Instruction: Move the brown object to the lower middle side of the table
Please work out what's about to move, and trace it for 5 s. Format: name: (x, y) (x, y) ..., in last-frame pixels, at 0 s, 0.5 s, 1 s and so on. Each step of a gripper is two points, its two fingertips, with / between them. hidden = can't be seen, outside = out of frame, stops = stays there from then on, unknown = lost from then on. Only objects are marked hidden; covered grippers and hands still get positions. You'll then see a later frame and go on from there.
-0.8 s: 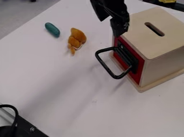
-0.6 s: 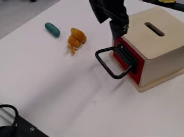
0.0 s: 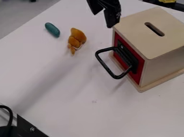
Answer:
brown plush toy: (76, 40) (76, 40) (76, 40) (76, 40) (76, 40) (76, 40) (76, 35) (72, 25) (67, 39) (61, 60) (58, 80)
black robot gripper: (95, 14)/(109, 27) (84, 12)/(97, 23) (78, 21)/(92, 30) (73, 29)/(86, 37) (72, 34)/(84, 41) (72, 38)/(82, 43) (72, 34)/(82, 39) (69, 23)/(79, 29) (63, 37)/(74, 43) (57, 57)/(68, 63) (54, 76)/(66, 83)

